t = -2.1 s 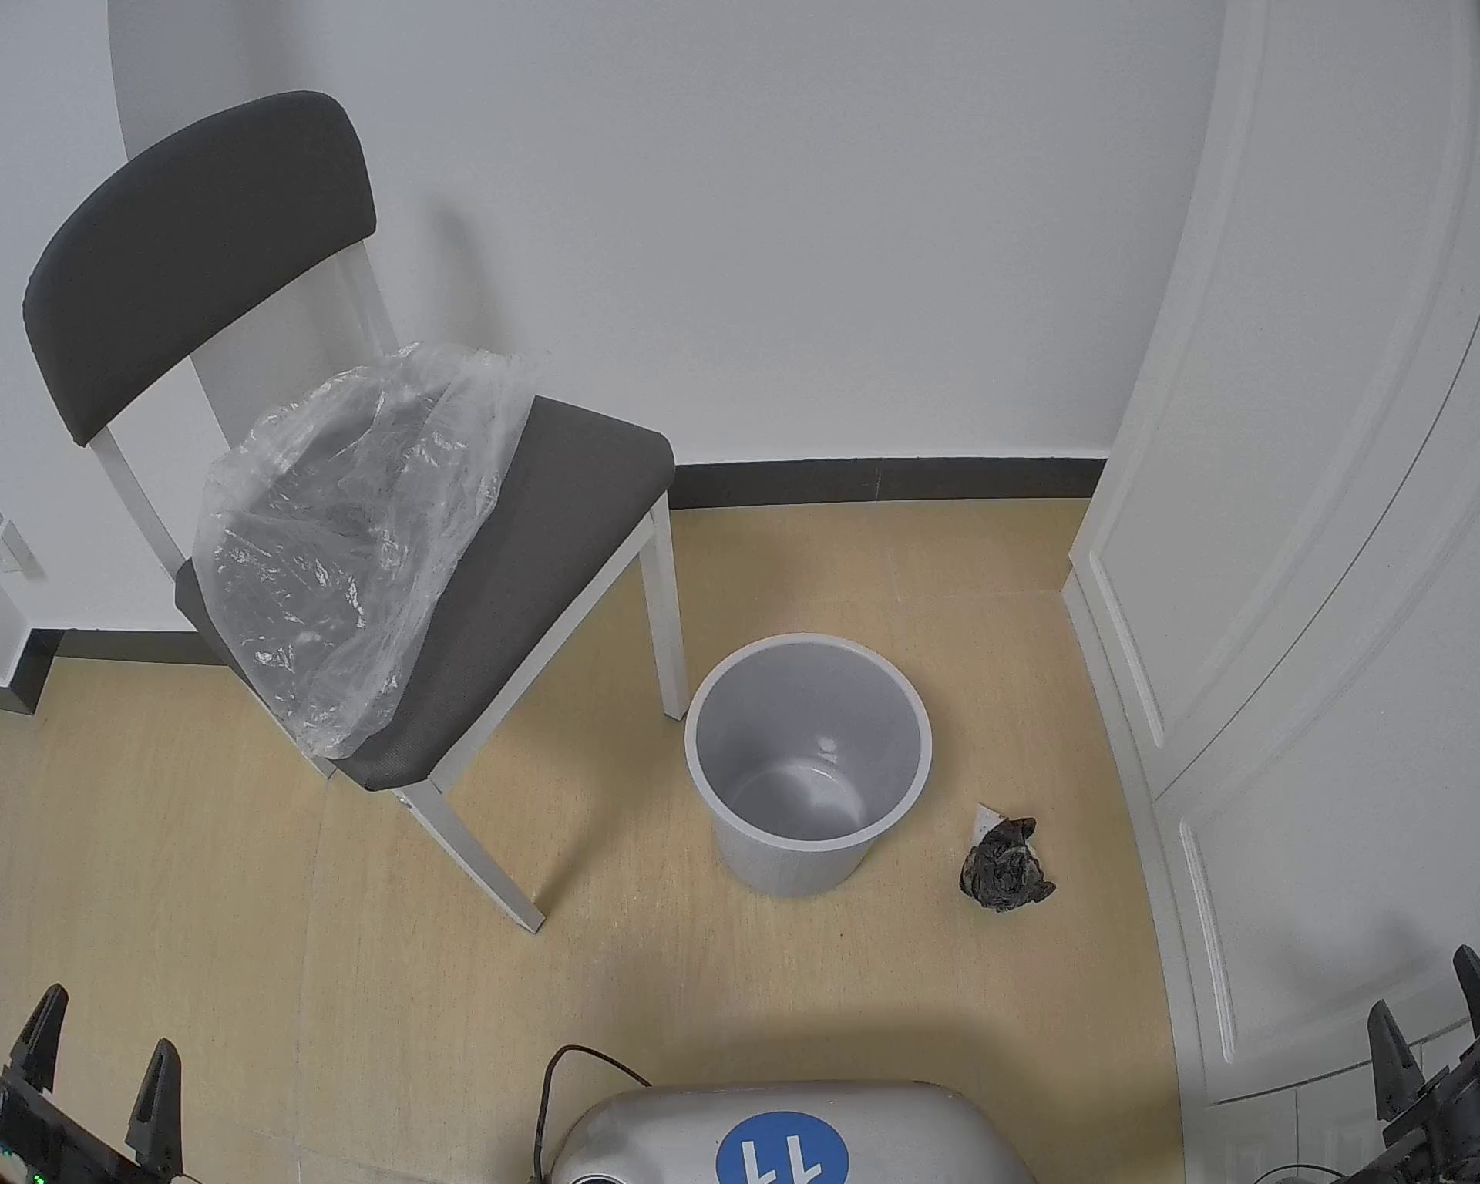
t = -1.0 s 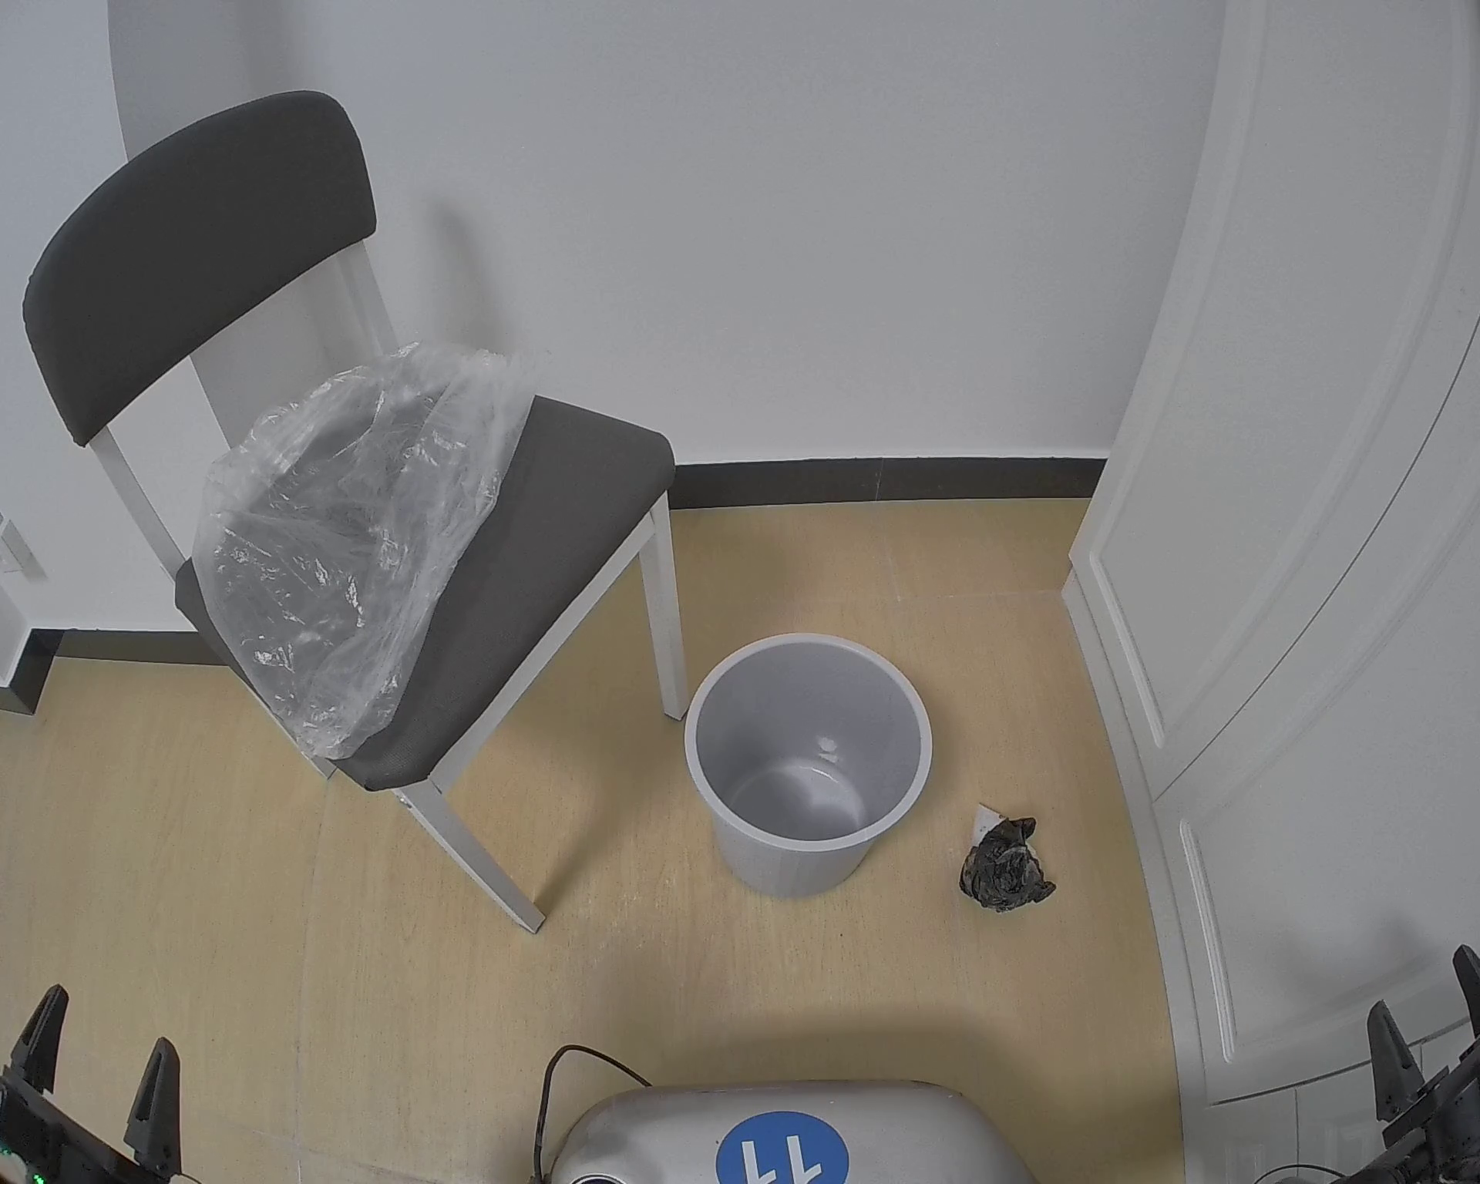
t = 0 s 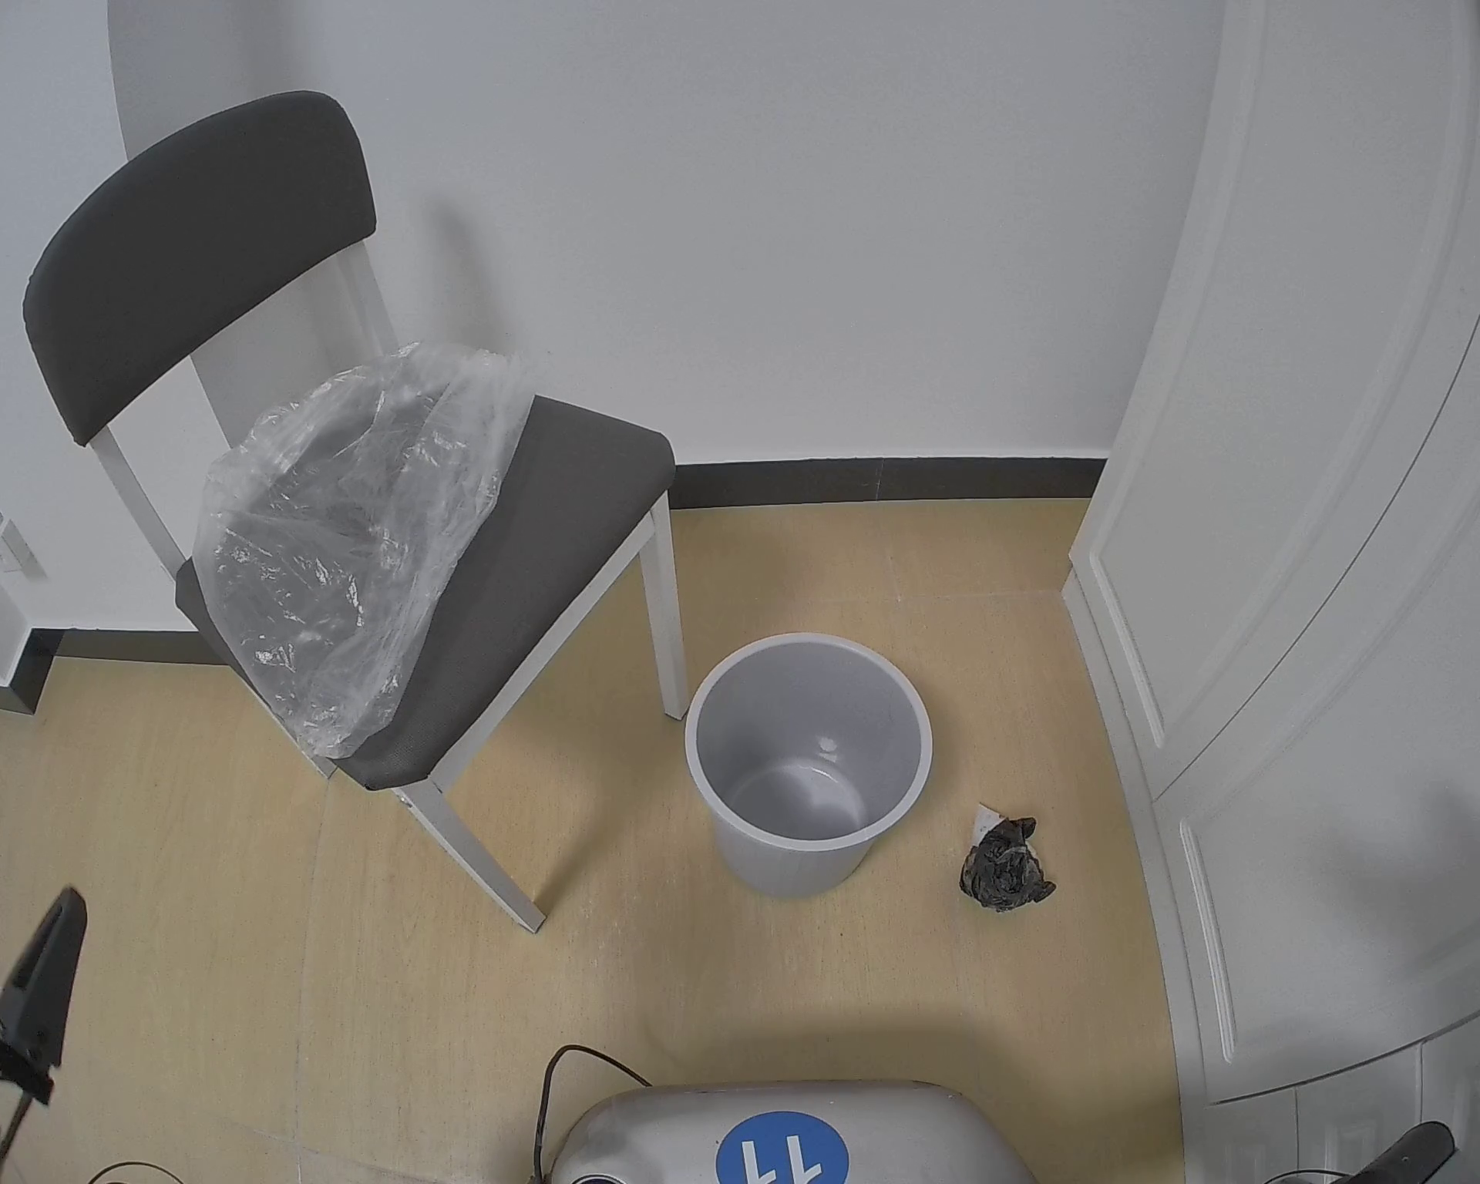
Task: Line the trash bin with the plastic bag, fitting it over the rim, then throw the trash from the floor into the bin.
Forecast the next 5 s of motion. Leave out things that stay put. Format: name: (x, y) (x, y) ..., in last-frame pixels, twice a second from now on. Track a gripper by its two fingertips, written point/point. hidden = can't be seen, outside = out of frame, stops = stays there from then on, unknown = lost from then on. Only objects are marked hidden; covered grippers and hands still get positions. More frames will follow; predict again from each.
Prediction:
robot's left gripper: outside/(77, 890) (70, 631)/(176, 685) (166, 599)/(284, 682) (238, 630)/(350, 721) (274, 623)/(384, 713) (262, 627)/(368, 714) (217, 611)/(319, 691) (224, 623)/(325, 701) (227, 636)/(322, 711) (270, 676)/(276, 680) (265, 623)/(271, 626)
robot's right gripper: outside (1420, 586)/outside (1276, 585)/(1377, 603) (1227, 639)/(1334, 640) (1207, 664)/(1318, 658) (1215, 658)/(1324, 653) (1231, 648)/(1338, 644) (1236, 648)/(1342, 644) stops

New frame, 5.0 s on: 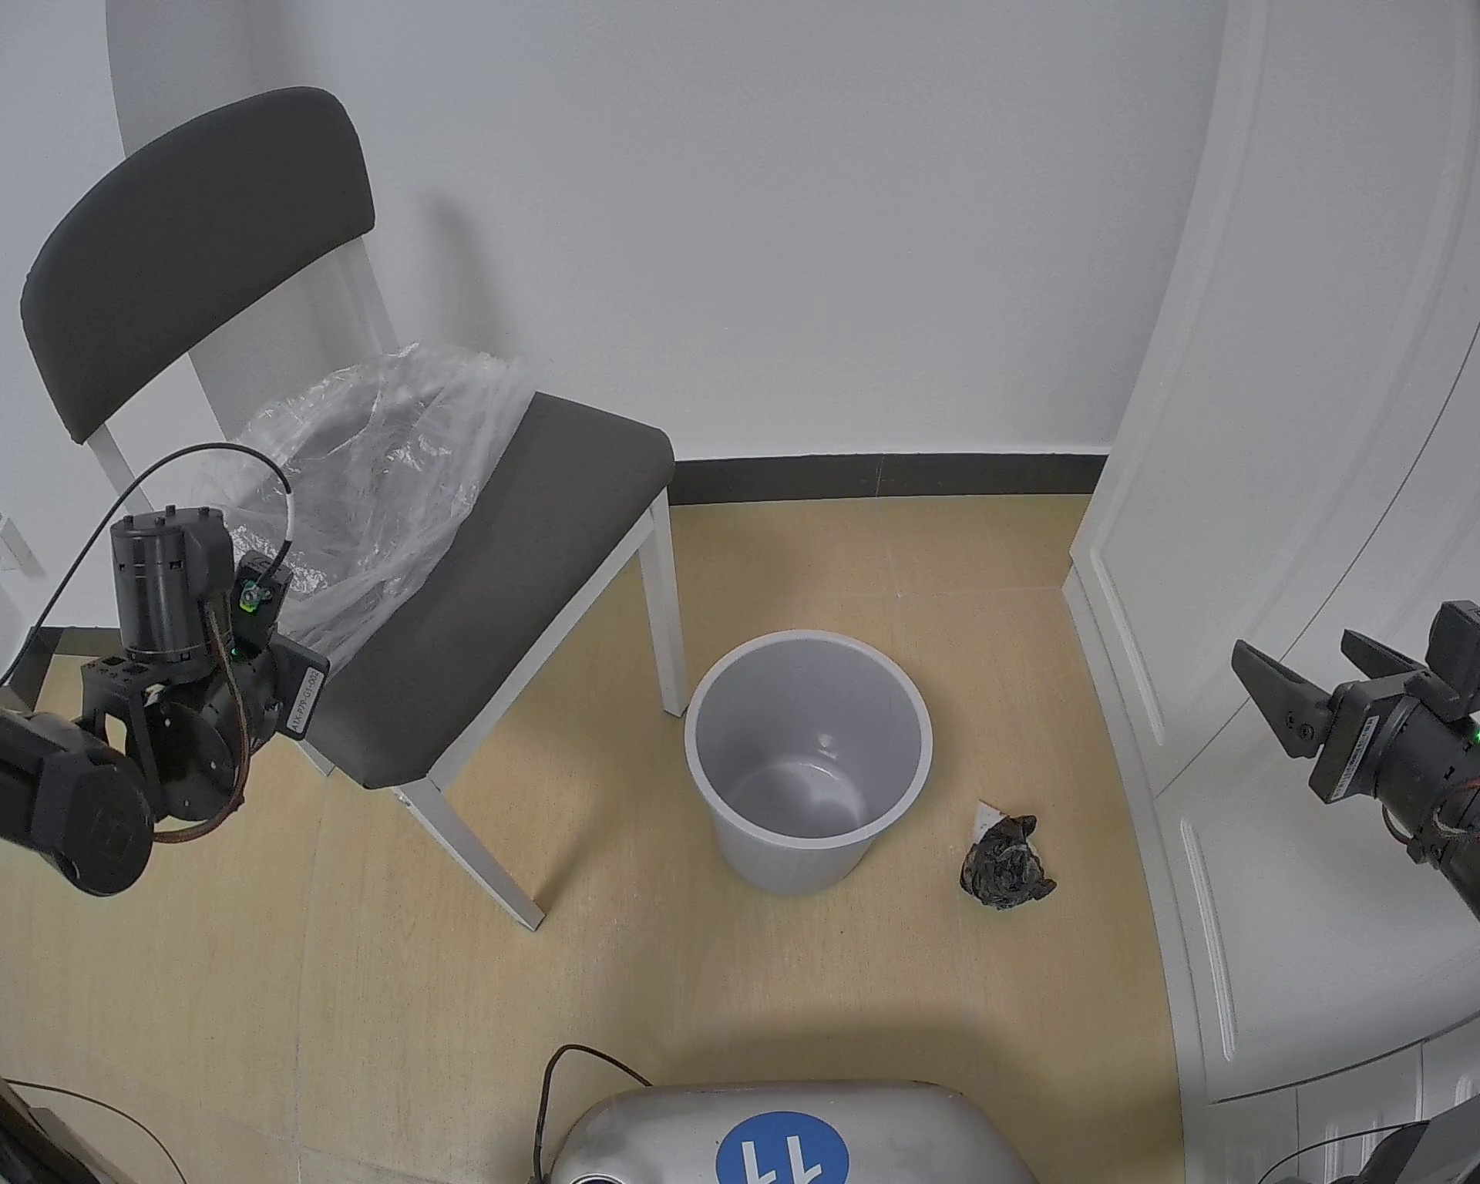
clear plastic bag: (351, 511) (375, 523) (408, 531) (442, 540) (479, 563) (515, 612) (544, 669) (569, 727) (579, 776) (583, 770) (584, 732)
robot's left gripper: (265, 623)/(271, 626) (309, 589)/(317, 591) (350, 541)/(358, 541) (389, 528)/(397, 528) (400, 503)/(409, 504) (395, 489)/(404, 490) (392, 473)/(401, 475) (391, 417)/(400, 417) (414, 424)/(424, 425) (423, 428)/(432, 428) (410, 407)/(419, 407)
robot's right gripper: (1243, 649)/(1346, 639) (1257, 530)/(1354, 551) (1135, 585)/(1244, 609) (1041, 646)/(1155, 659) (978, 623)/(1094, 642) (966, 652)/(1082, 666) (951, 712)/(1068, 711) (944, 838)/(1056, 792) (920, 971)/(1027, 888) (936, 1034)/(1032, 916) (917, 955)/(1021, 878)

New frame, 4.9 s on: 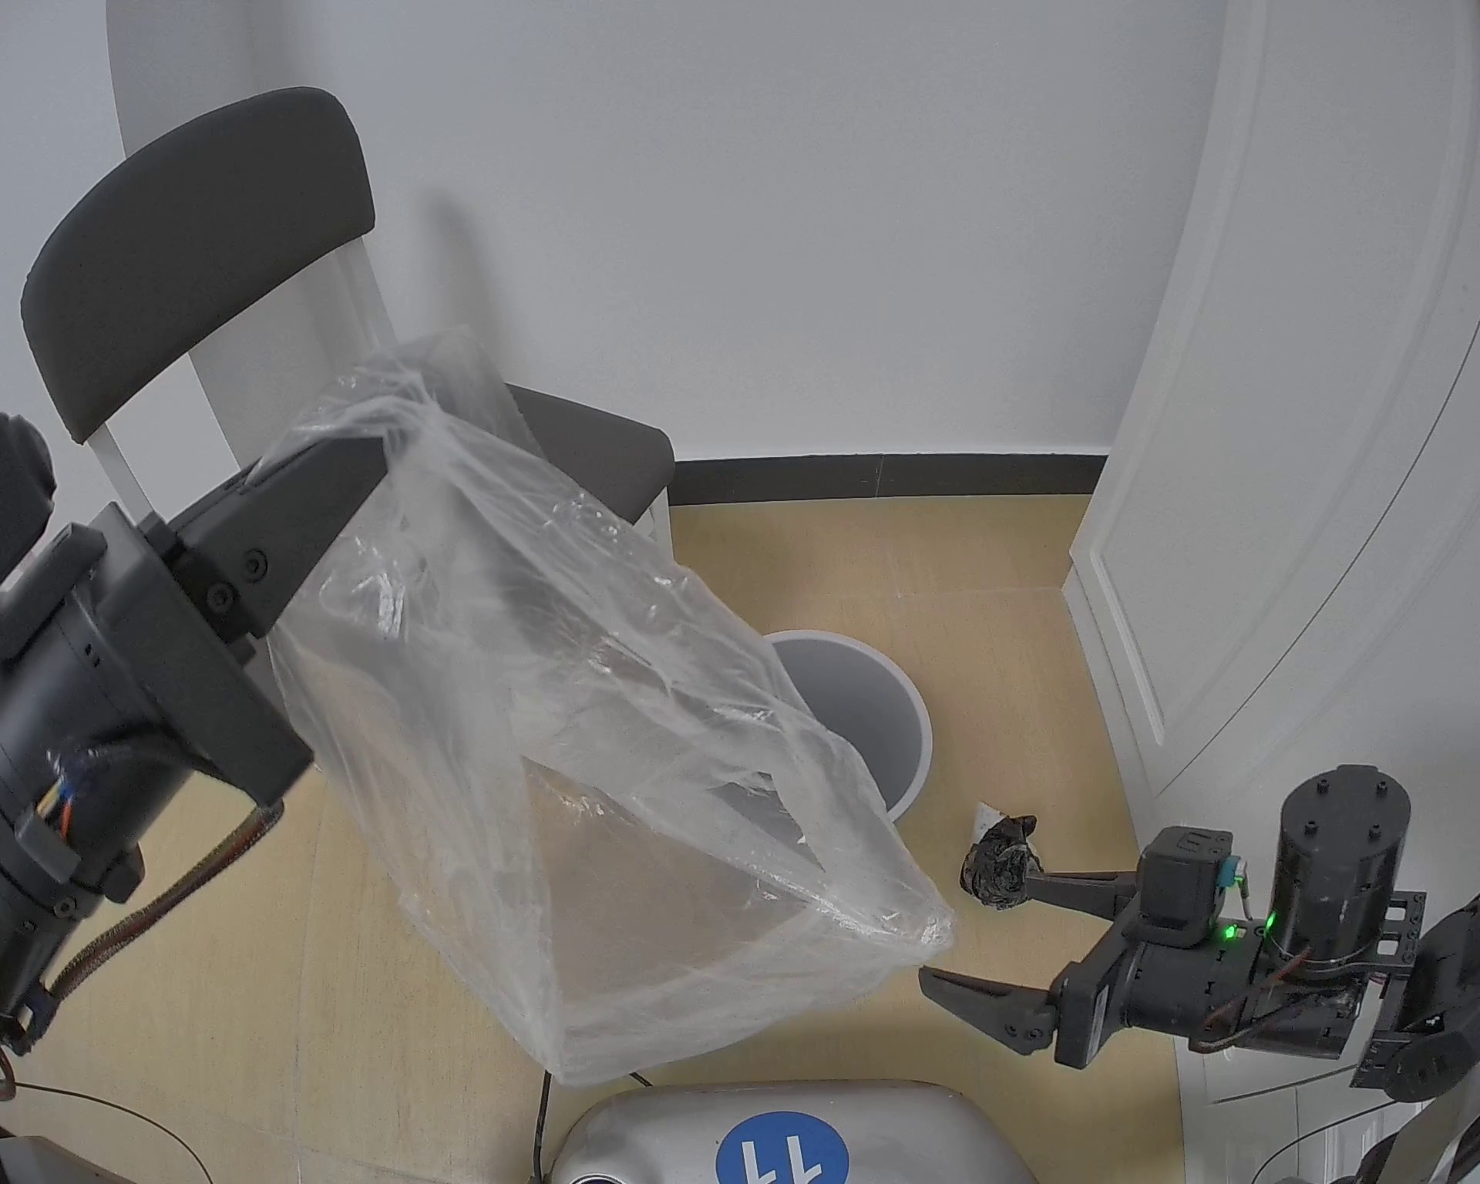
clear plastic bag: (583, 733) (587, 728) (583, 724) (584, 699) (588, 686) (596, 697) (604, 703) (612, 705) (623, 705) (668, 737) (794, 761)
robot's left gripper: (412, 409)/(422, 409) (411, 412)/(421, 412) (405, 408)/(414, 408) (402, 403)/(411, 403) (401, 400)/(410, 399) (402, 403)/(411, 403) (402, 406)/(411, 406) (401, 405)/(410, 405) (402, 409)/(411, 409) (441, 483)/(451, 485) (569, 588)/(579, 592)
robot's right gripper: (927, 975)/(1029, 886) (884, 894)/(993, 843) (878, 894)/(988, 848) (864, 814)/(976, 800) (850, 809)/(962, 800) (849, 812)/(961, 803) (875, 818)/(987, 803) (892, 820)/(1005, 803) (950, 809)/(956, 808) (981, 771)/(987, 771) (1093, 697)/(1099, 697)

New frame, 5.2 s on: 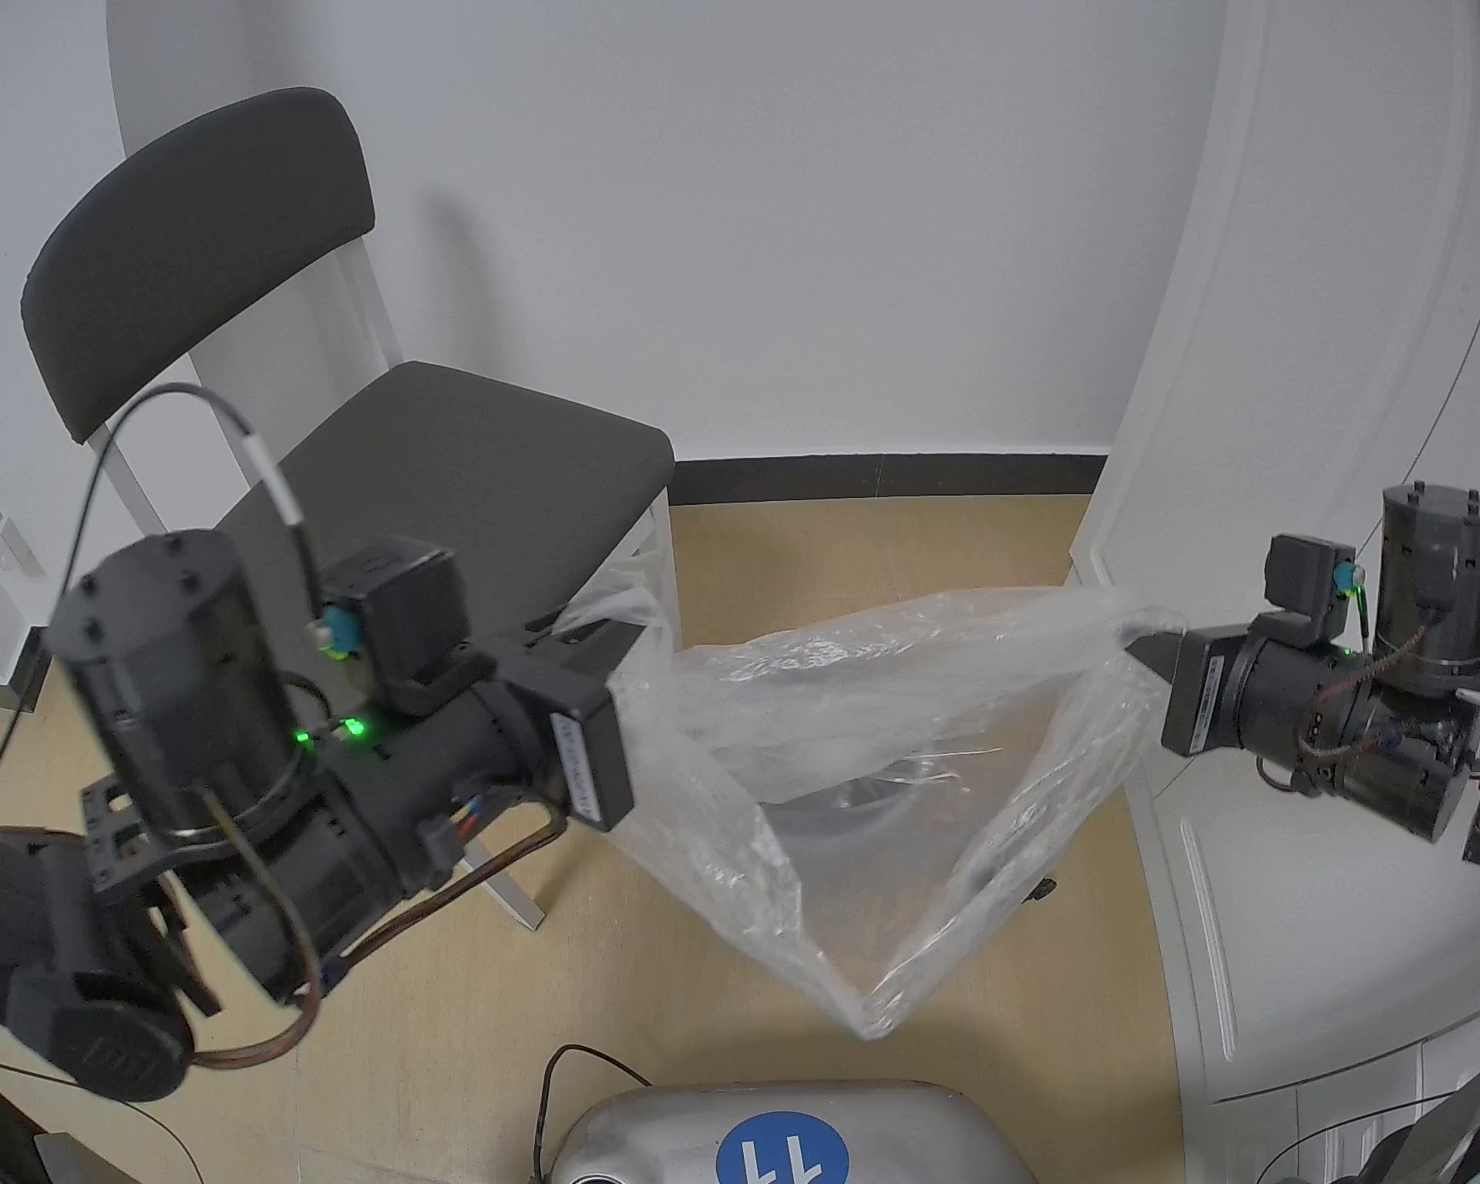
clear plastic bag: (860, 763) (895, 717) (906, 703) (909, 715) (902, 728) (874, 717) (846, 705) (835, 729) (832, 734) (853, 720) (854, 723)
robot's left gripper: (634, 606)/(644, 609) (659, 615)/(668, 616) (645, 591)/(654, 593) (695, 568)/(704, 569) (854, 571)/(864, 572) (833, 580)/(841, 580) (799, 584)/(807, 584) (792, 602)/(799, 603) (785, 603)/(792, 603) (798, 584)/(805, 584) (806, 618)/(813, 617)
robot's right gripper: (1126, 633)/(1132, 632) (1140, 572)/(1146, 571) (1187, 560)/(1192, 557) (1122, 612)/(1127, 610) (1056, 624)/(1061, 623) (994, 585)/(1000, 585) (954, 599)/(960, 600) (938, 638)/(943, 638) (921, 652)/(926, 652) (969, 628)/(974, 629) (969, 633)/(974, 634)

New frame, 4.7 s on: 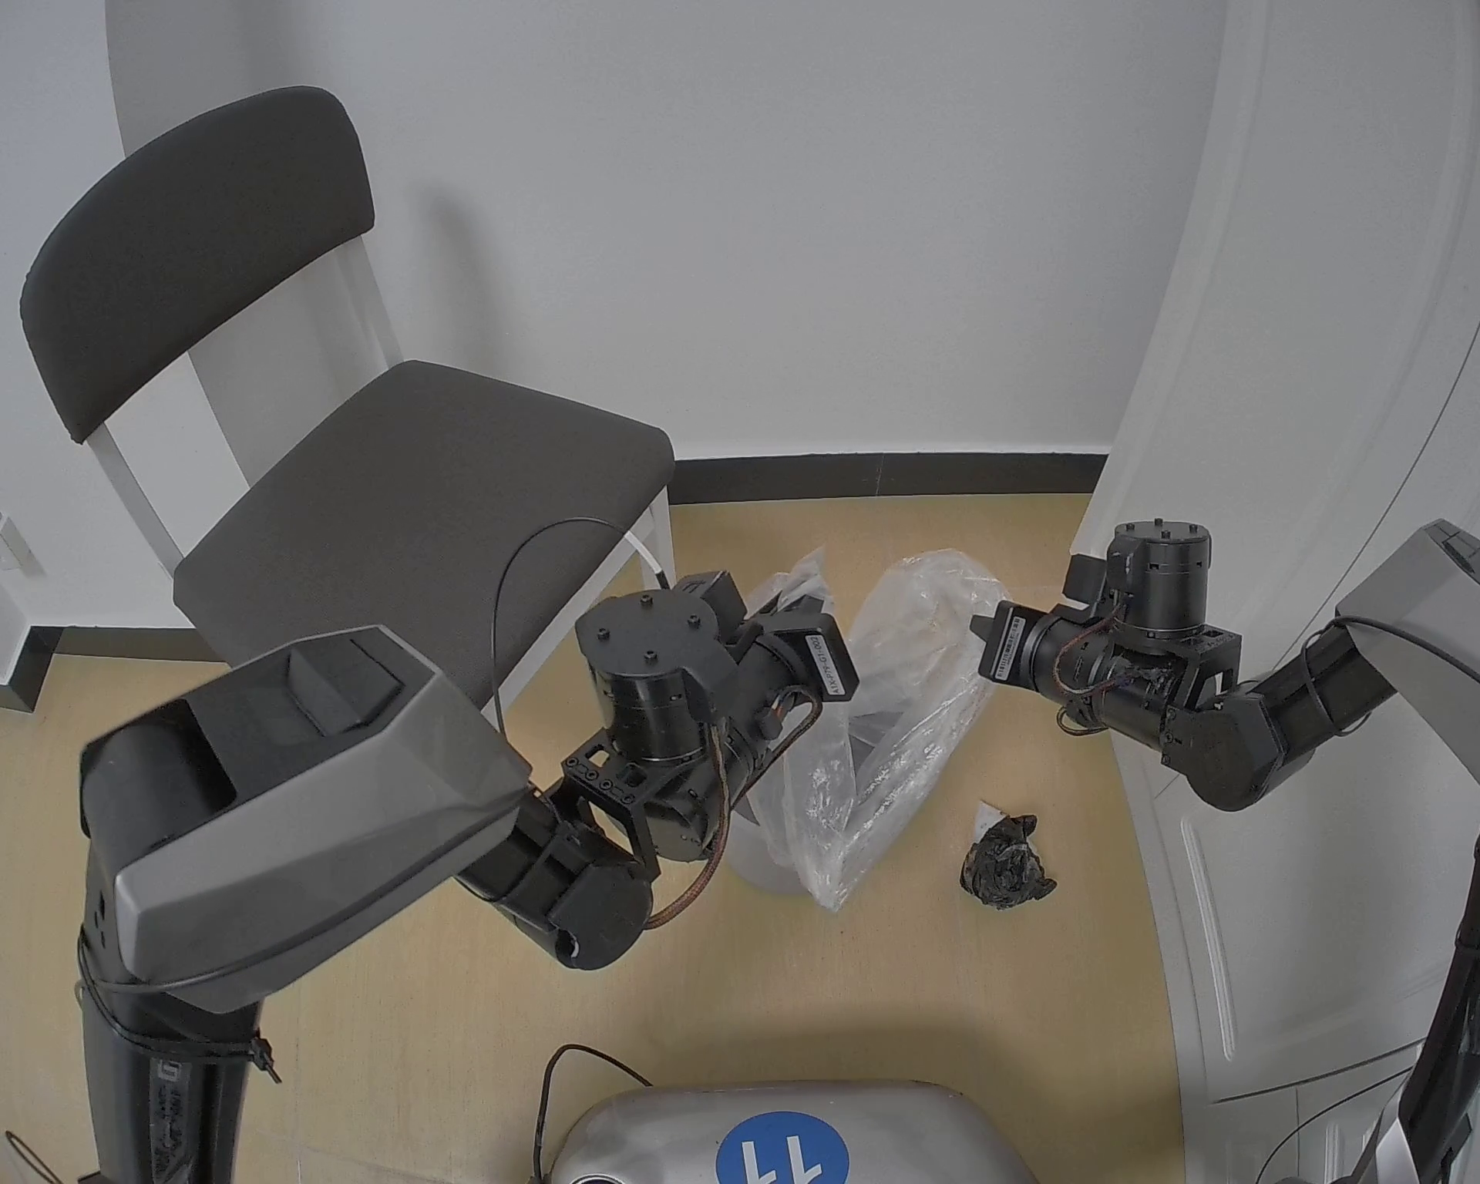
clear plastic bag: (865, 715) (846, 728) (826, 740) (825, 741) (824, 742) (823, 742) (841, 739) (848, 740) (839, 746) (828, 731) (832, 732)
robot's left gripper: (809, 591)/(816, 590) (794, 622)/(800, 621) (776, 639)/(781, 637) (755, 614)/(761, 612) (761, 598)/(766, 596) (783, 617)/(788, 616) (832, 622)/(838, 621) (842, 660)/(847, 659) (811, 655)/(816, 654) (769, 628)/(773, 627) (783, 638)/(788, 637)
robot's right gripper: (977, 626)/(981, 627) (957, 641)/(962, 642) (922, 668)/(927, 669) (881, 666)/(886, 667) (884, 692)/(888, 693) (927, 690)/(931, 691) (971, 674)/(976, 674) (976, 666)/(981, 666) (955, 679)/(960, 679) (951, 665)/(956, 666) (961, 637)/(965, 637)

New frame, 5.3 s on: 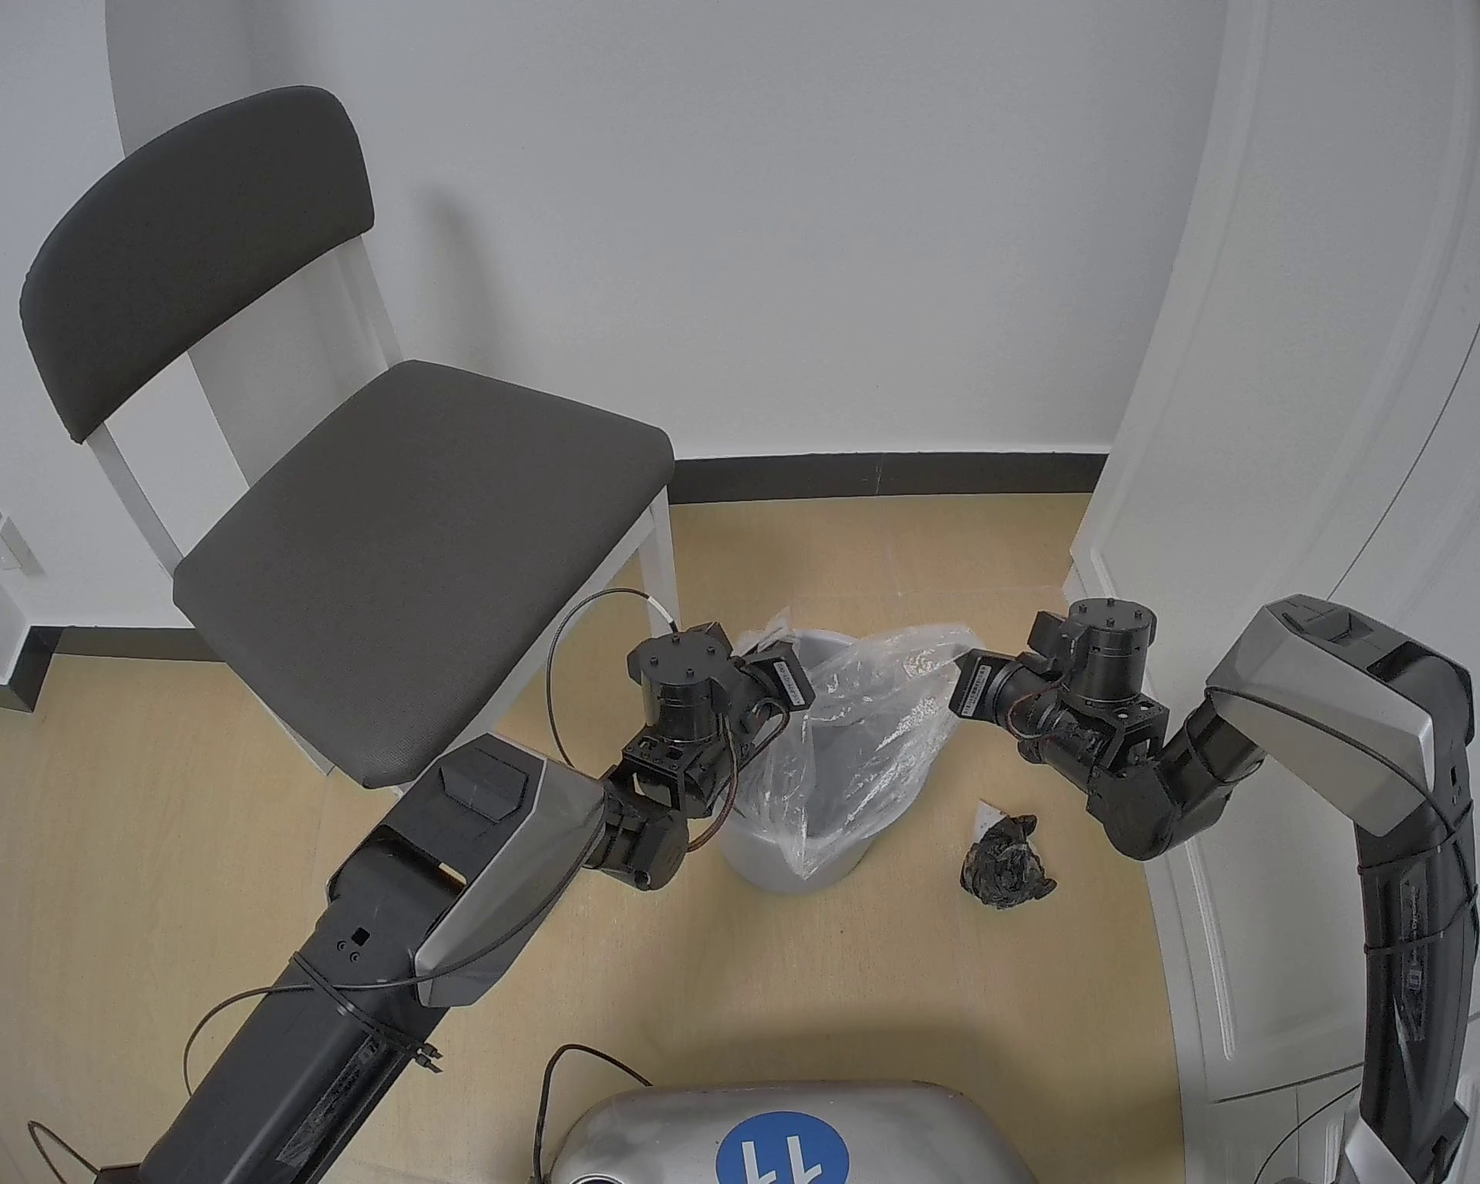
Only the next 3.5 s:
clear plastic bag: (835, 733) (839, 738) (839, 768) (839, 782) (832, 787) (824, 793) (818, 790) (814, 782)
robot's left gripper: (780, 639)/(785, 638) (751, 640)/(756, 639) (681, 686)/(686, 685) (654, 702)/(659, 702) (633, 702)/(638, 703) (626, 757)/(631, 758) (626, 757)/(631, 758) (629, 737)/(634, 737)
robot's right gripper: (958, 654)/(962, 655) (982, 672)/(986, 672) (998, 712)/(1003, 712) (1004, 737)/(1009, 736) (1017, 745)/(1022, 744) (1021, 762)/(1026, 761) (1017, 761)/(1021, 761) (993, 738)/(998, 738)

